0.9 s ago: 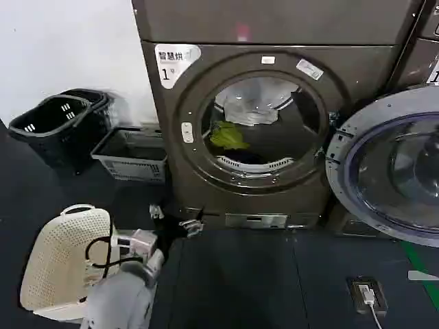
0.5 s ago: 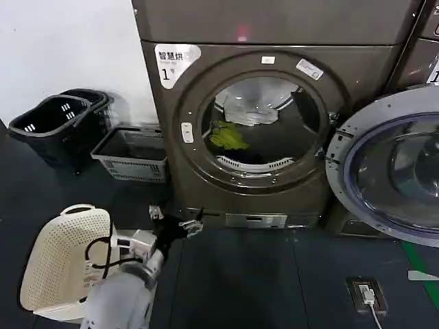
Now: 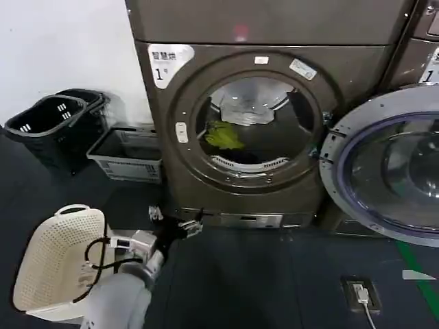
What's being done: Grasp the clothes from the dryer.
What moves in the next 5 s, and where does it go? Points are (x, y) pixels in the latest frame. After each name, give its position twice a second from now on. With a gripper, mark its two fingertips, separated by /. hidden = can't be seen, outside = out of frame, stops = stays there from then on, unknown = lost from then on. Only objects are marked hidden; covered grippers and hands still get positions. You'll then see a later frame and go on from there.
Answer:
dark blue garment: (239, 158) (227, 158) (216, 158) (207, 157) (197, 157) (192, 157) (189, 159) (187, 165) (184, 175) (180, 187) (177, 198)

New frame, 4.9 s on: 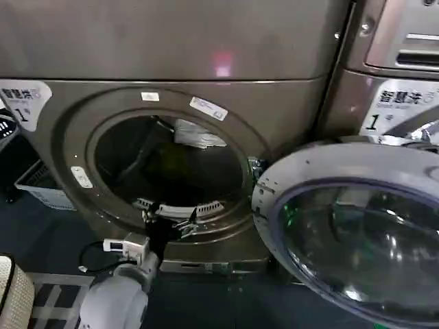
dark blue garment: (178, 195) (174, 207) (172, 215) (171, 220) (171, 220) (171, 220) (171, 220) (172, 219) (176, 214) (180, 208) (182, 202)
left gripper: (161, 199)/(196, 208) (161, 200)/(195, 208) (159, 198)/(192, 205) (158, 191)/(190, 198) (164, 184)/(188, 198) (172, 190)/(181, 216) (174, 197)/(175, 220) (176, 198)/(176, 215) (177, 194)/(178, 206) (179, 190)/(180, 197) (179, 184)/(181, 186)

